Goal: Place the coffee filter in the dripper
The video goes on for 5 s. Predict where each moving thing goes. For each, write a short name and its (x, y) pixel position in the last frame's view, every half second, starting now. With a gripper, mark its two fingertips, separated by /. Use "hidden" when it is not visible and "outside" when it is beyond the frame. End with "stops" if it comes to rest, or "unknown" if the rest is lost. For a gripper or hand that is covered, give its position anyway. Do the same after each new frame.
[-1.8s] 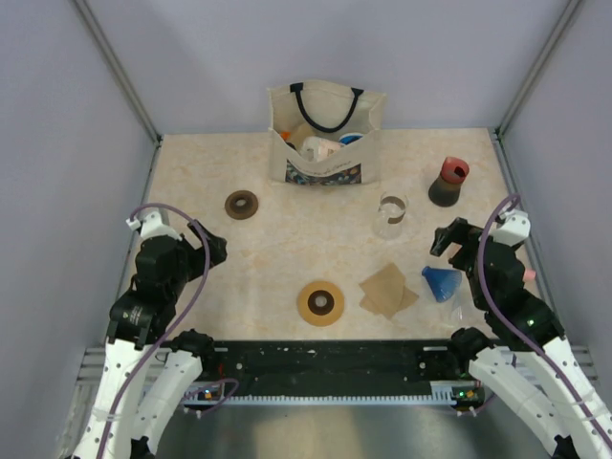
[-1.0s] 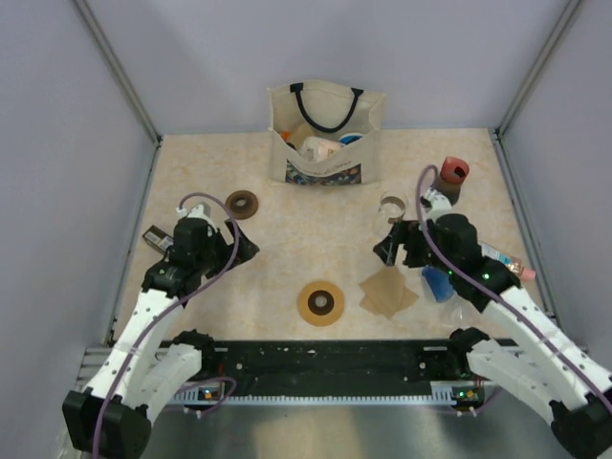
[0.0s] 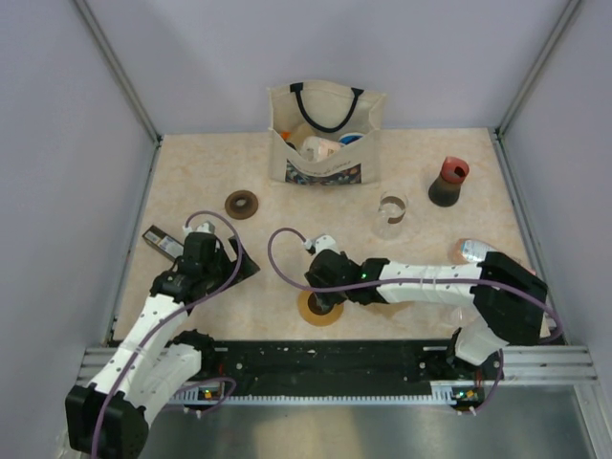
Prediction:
light wooden ring holder: (320, 303) (319, 299) (316, 292) (316, 284) (323, 290) (324, 289) (324, 275) (320, 248) (320, 240) (322, 238) (345, 218)
robot's left gripper: (230, 283)/(257, 268) (229, 283)/(256, 268) (239, 280)/(264, 266) (283, 260)/(290, 272) (302, 261)/(296, 292) (311, 284)/(311, 285) (308, 277)/(307, 280) (305, 248)/(306, 249) (303, 244)/(304, 244) (308, 243)/(308, 243) (289, 238)/(302, 235)
robot's right gripper: (321, 297)/(339, 285) (323, 295)/(328, 292) (321, 287)/(322, 286) (321, 277)/(321, 277) (323, 286)/(323, 286) (323, 289)/(323, 289) (338, 252)/(350, 247) (368, 236)/(388, 227) (348, 237)/(355, 240) (339, 234)/(340, 235) (348, 224)/(348, 225)

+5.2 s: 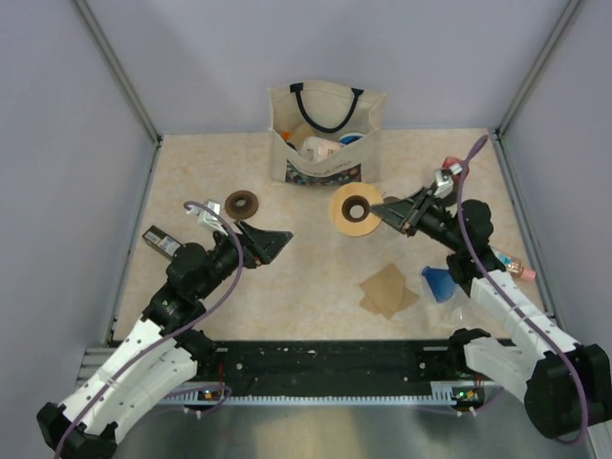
light wooden ring holder: (356, 209) (390, 196) (394, 190) (394, 193) (392, 199) (396, 203) stops
robot's left gripper: (273, 236)/(290, 232) (250, 245)/(275, 236) (251, 247)/(276, 237) (253, 247)/(277, 238) (253, 248)/(277, 239) (253, 248)/(277, 239) (252, 248)/(277, 239) (247, 251)/(273, 241) (243, 255)/(270, 245) (233, 261)/(261, 249) (230, 264)/(259, 252)
robot's right gripper: (372, 207)/(372, 208) (404, 196)/(404, 197) (408, 191)/(408, 193) (407, 194)/(407, 195) (405, 199)/(405, 201) (408, 194)/(411, 204) (412, 196)/(419, 210) (420, 197)/(439, 218) (415, 224)/(446, 234) (380, 254)/(413, 253) (407, 259)/(442, 267)

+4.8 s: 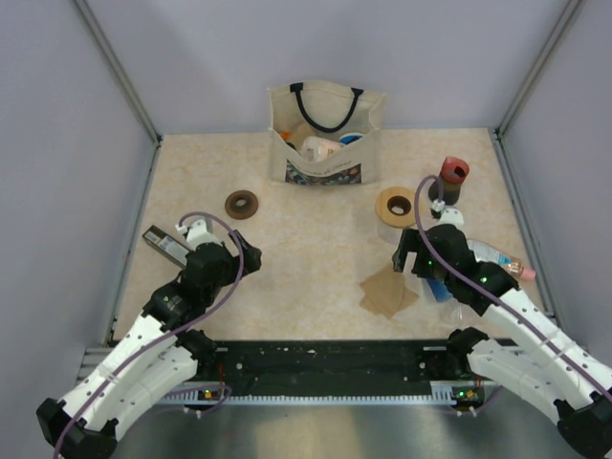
blue cone dripper: (442, 283) (442, 283) (441, 283) (446, 270) (443, 224) (428, 180) (409, 180) (403, 189) (400, 194) (398, 193) (396, 190)
robot's left gripper: (230, 264)/(258, 251) (235, 263)/(264, 250) (241, 261)/(269, 249) (243, 261)/(270, 250) stops
robot's right gripper: (395, 256)/(429, 260) (422, 267)/(458, 283) (423, 274)/(445, 288) (436, 276)/(437, 277) (443, 213)/(445, 213) (413, 188)/(414, 187) (409, 202)/(409, 201) (407, 203)/(407, 202) (404, 209)/(404, 208) (402, 210)/(402, 208) (396, 206)/(396, 205)

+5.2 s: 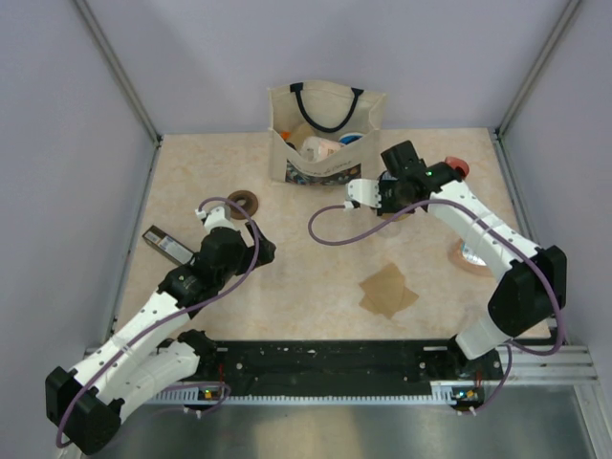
robot's left gripper: (244, 257)/(273, 246) (244, 254)/(273, 244) (252, 240)/(281, 230) (314, 197)/(341, 191) (359, 185)/(382, 183) (366, 182)/(381, 181) (377, 180)/(379, 180) stops
robot's right gripper: (396, 205)/(396, 203) (398, 218)/(396, 202) (396, 204)/(397, 165) (416, 152)/(454, 146) (408, 179)/(432, 185) (409, 185)/(416, 187) (408, 184)/(409, 185) stops

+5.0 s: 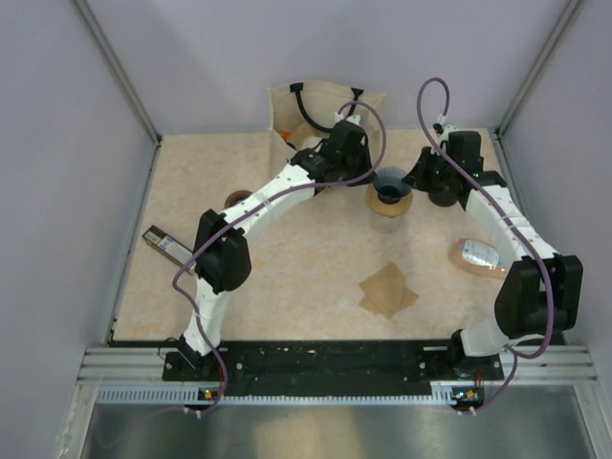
brown paper coffee filter: (384, 289) (384, 289) (384, 289) (384, 289) (384, 289) (384, 289) (384, 289) (384, 291) (381, 296) (378, 301) (378, 301)
robot's left gripper: (374, 179)/(374, 179) (375, 182)/(376, 182) (367, 193)/(380, 191) (356, 184)/(388, 182) (296, 223)/(327, 223) (317, 277)/(343, 277) (341, 290)/(367, 291) (348, 286)/(373, 287) (356, 285)/(379, 286) (361, 289)/(384, 290) (361, 289)/(384, 291)
robot's right gripper: (406, 182)/(407, 183) (405, 184)/(408, 185) (400, 189)/(411, 191) (393, 159)/(425, 165) (425, 210)/(456, 219) (396, 272)/(418, 286) (392, 271)/(412, 284) (386, 267)/(404, 279) (381, 267)/(397, 279) (379, 274)/(392, 285) (377, 275)/(388, 285)

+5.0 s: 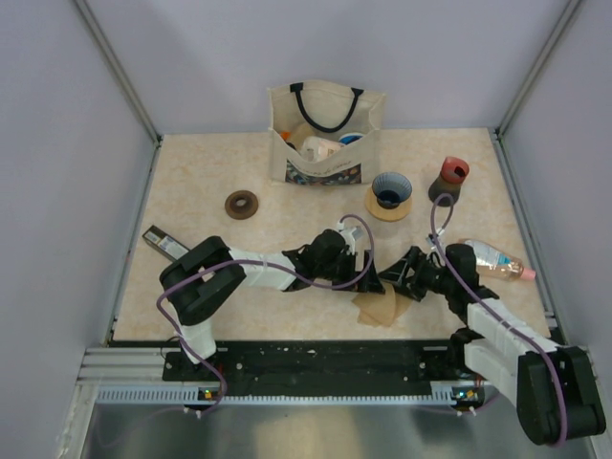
brown paper coffee filter: (378, 301) (377, 301) (367, 281) (340, 287) (340, 290) (340, 292) (341, 292) (341, 295) (344, 290) (345, 285) (344, 283)
robot's left gripper: (361, 290)/(385, 291) (362, 292)/(385, 292) (320, 250)/(348, 251) (301, 263)/(326, 264) (314, 281)/(335, 287) (321, 283)/(341, 290) (318, 283)/(340, 289) (321, 283)/(342, 287) (320, 286)/(341, 291) (328, 297)/(349, 307) (317, 284)/(341, 292)
robot's right gripper: (376, 276)/(388, 286) (380, 288)/(380, 289) (364, 273)/(364, 273) (337, 284)/(337, 283) (342, 290)/(341, 289) (338, 291)/(338, 290) (340, 293)/(340, 292) stops

